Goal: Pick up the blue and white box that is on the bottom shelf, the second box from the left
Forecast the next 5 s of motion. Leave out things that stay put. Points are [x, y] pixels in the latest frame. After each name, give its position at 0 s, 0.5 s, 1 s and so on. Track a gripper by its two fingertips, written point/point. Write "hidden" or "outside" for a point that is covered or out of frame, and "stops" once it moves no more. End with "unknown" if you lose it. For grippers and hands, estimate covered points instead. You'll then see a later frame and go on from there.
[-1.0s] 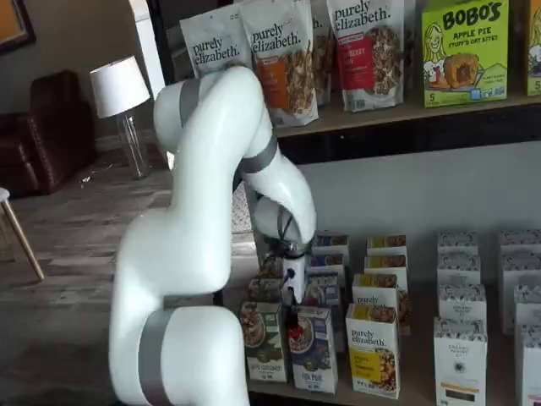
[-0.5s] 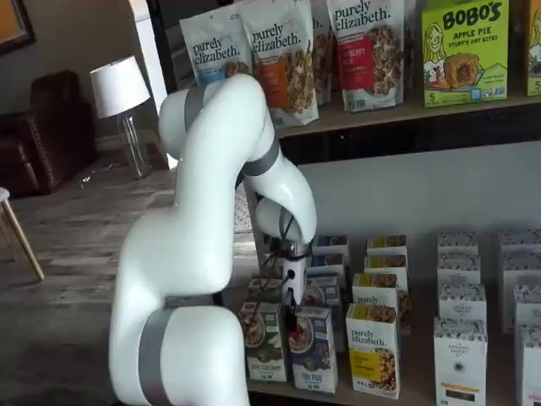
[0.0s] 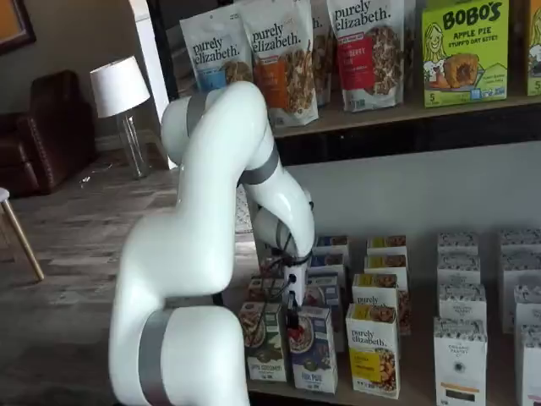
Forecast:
blue and white Flax Plus box: [313, 349] [313, 349] [313, 349] [313, 349] [313, 349] [313, 350] [313, 351] [312, 351] [311, 353] [307, 357] [301, 363]
gripper: [293, 325]/[299, 299] [298, 323]/[304, 297] [305, 325]/[310, 300] [306, 330]/[311, 306] [306, 333]/[311, 309] [306, 334]/[311, 312] [307, 334]/[311, 317] [309, 332]/[311, 320] [305, 333]/[308, 321] [301, 337]/[304, 324] [297, 344]/[300, 331]

